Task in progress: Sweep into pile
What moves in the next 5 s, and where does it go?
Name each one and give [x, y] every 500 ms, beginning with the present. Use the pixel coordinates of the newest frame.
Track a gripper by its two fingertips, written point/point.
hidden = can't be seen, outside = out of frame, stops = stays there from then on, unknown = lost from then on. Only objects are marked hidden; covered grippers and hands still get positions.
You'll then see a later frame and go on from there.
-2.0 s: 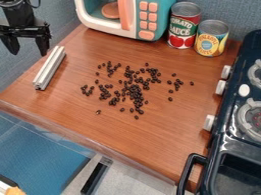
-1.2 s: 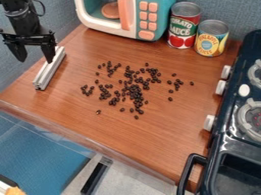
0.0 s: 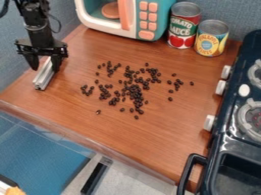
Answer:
silver metal bar: [49, 67] [50, 67] [72, 58] [118, 52] [163, 56] [187, 65] [196, 75] [197, 82] [195, 85] [171, 78] [145, 70]
dark coffee beans: [132, 87] [132, 87] [132, 87] [132, 87] [132, 87] [132, 87] [132, 87] [132, 87] [132, 87] [128, 87] [119, 86]
black robot gripper: [35, 70]/[56, 72] [42, 70]/[56, 72] [64, 60]/[79, 62] [109, 55]/[125, 58] [153, 63]/[170, 65] [177, 74]/[194, 76] [187, 83]/[204, 86] [188, 89]/[205, 92] [186, 93]/[203, 95] [163, 85]/[178, 87] [137, 77]/[152, 78]

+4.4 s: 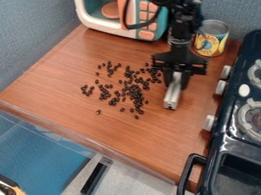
silver metal bar: [177, 79] [150, 72] [124, 64] [97, 56] [102, 54] [114, 53] [132, 65] [155, 93] [155, 103] [142, 98] [126, 89]
dark coffee beans: [130, 87] [121, 86] [112, 85] [103, 84] [101, 84] [100, 84] [100, 83] [100, 83] [100, 83] [98, 82] [94, 79]
black robot gripper: [168, 86]/[184, 89] [142, 79]/[157, 80] [117, 71]/[131, 71] [91, 64]/[105, 62] [95, 62]/[110, 60] [107, 62]/[122, 59] [125, 74]/[141, 73] [146, 100]/[163, 103] [146, 110]/[162, 113] [134, 104]/[148, 107] [118, 92]/[132, 96]

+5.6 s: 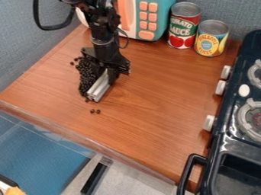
silver metal bar: [107, 77] [92, 66] [86, 59] [90, 59] [117, 69] [121, 104] [115, 106] [95, 90] [76, 78] [67, 69] [64, 67]
dark coffee beans: [90, 75] [77, 71] [72, 68] [71, 68] [71, 68] [71, 68] [71, 68] [70, 67] [68, 65] [64, 62] [63, 61]
black robot gripper: [100, 78]/[112, 83] [85, 67]/[97, 72] [78, 60]/[91, 64] [81, 61]/[95, 64] [107, 71]/[122, 75] [112, 104]/[124, 111] [108, 105]/[117, 114] [90, 89]/[98, 97] [71, 76]/[79, 85] [62, 68]/[70, 76] [60, 65]/[68, 73]

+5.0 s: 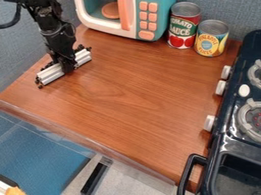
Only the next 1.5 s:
silver metal bar: [64, 67] [63, 76] [73, 78] [65, 76]
black robot gripper: [60, 65]/[68, 73] [57, 74]/[66, 82] [67, 77]/[76, 85] [60, 75]/[68, 83]

